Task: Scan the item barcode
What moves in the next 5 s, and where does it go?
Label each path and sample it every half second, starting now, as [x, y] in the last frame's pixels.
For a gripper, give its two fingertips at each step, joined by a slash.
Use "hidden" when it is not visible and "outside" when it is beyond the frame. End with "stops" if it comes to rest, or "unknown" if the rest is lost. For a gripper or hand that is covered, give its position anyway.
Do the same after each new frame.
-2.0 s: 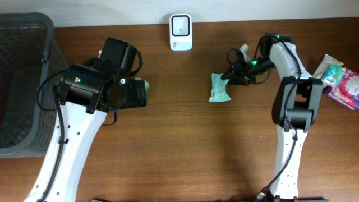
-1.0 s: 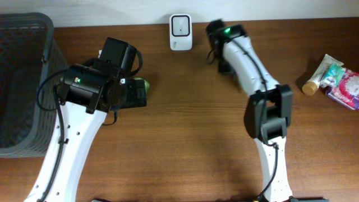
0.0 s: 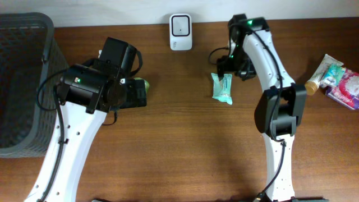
teal wipes packet: [222, 89] [217, 80] [244, 65] [271, 49] hidden [320, 81] [318, 80] [316, 78] stops
small teal tissue pack: [333, 75] [333, 75] [333, 75] [333, 75] [333, 75] [316, 71] hidden hidden hidden [293, 56] [293, 56]
white tube with gold cap: [322, 74] [322, 74] [322, 74] [322, 74] [322, 74] [319, 73] [317, 72] [315, 70] stops
right gripper: [220, 77]/[245, 79] [215, 78]/[221, 77] [241, 62]/[246, 61] [267, 45]/[272, 45] [338, 66]/[343, 68] [327, 73]/[332, 76] [297, 69]/[296, 68] [256, 56]/[243, 50] [195, 58]/[182, 46] [140, 77]/[142, 65] [139, 88]/[151, 86]

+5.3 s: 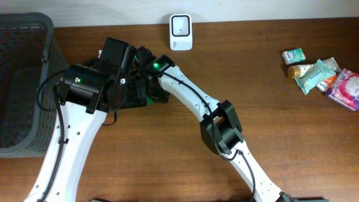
jar with green lid: [145, 94] [171, 90] [171, 90] [171, 88] [177, 88] [201, 97] [198, 96] [201, 95] [205, 96] [207, 102] [208, 104]
right gripper: [139, 94]/[157, 99] [161, 94]/[181, 87] [167, 99]/[177, 84] [170, 97]/[177, 82] [178, 98]/[183, 82] [199, 104]/[208, 89] [194, 103]/[204, 88] [197, 105]/[207, 89] [201, 101]/[215, 87] [203, 96]/[225, 87] [226, 101]/[236, 84]

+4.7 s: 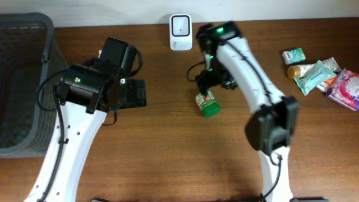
jar with green lid: [208, 104] [208, 104] [208, 104] [207, 103] [205, 103] [208, 102] [209, 100] [209, 99] [210, 98] [214, 101] [223, 107]
right gripper: [203, 94]/[229, 86] [241, 106]/[240, 82] [228, 119]/[227, 99] [213, 122]/[215, 108] [200, 114]/[213, 106] [205, 111]/[215, 98] [204, 108]/[215, 94] [200, 105]/[217, 93] [200, 104]/[219, 93] [206, 108]/[221, 95] [219, 117]/[226, 100]

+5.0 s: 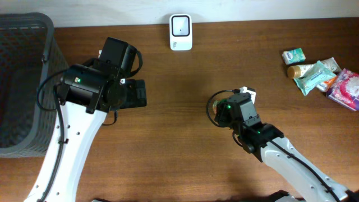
jar with green lid: [223, 107] hidden hidden [225, 110] [216, 103] [206, 96] [204, 94] [204, 95] [204, 95] [196, 65] [182, 21]
right gripper: [219, 117]/[226, 100] [215, 120]/[217, 103] [210, 123]/[209, 107] [220, 118]/[217, 102] [215, 108]/[211, 92] [209, 98]/[206, 82] [210, 102]/[204, 86] [201, 99]/[194, 84] [201, 102]/[197, 87] [193, 72]/[194, 58] [179, 28]/[188, 15]

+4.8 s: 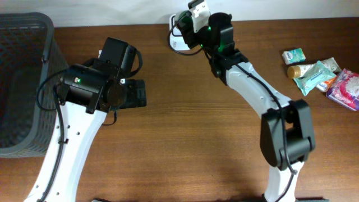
teal wipes packet: [315, 77] [315, 77] [315, 77] [311, 80] [302, 87] stops
jar with green lid: [184, 21] [180, 20] [252, 24] [305, 48] [325, 92] [325, 101] stops
right gripper: [181, 29]/[189, 16] [176, 27]/[187, 15] [249, 32]/[256, 18] [303, 54]/[305, 39] [325, 95]/[320, 82] [327, 102]/[317, 87] [322, 100]/[320, 80] [300, 118]/[312, 100] [271, 124]/[295, 110] [250, 115]/[284, 109] [257, 121]/[288, 124]

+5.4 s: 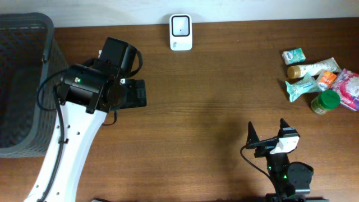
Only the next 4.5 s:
left gripper: [140, 85]/[140, 102] [140, 85]/[140, 102] [140, 85]/[140, 102] [140, 86]/[140, 103] [132, 95]/[138, 109] [119, 109]/[135, 116] [106, 123]/[132, 124] [97, 129]/[128, 127] [91, 129]/[123, 126] [84, 129]/[118, 125]

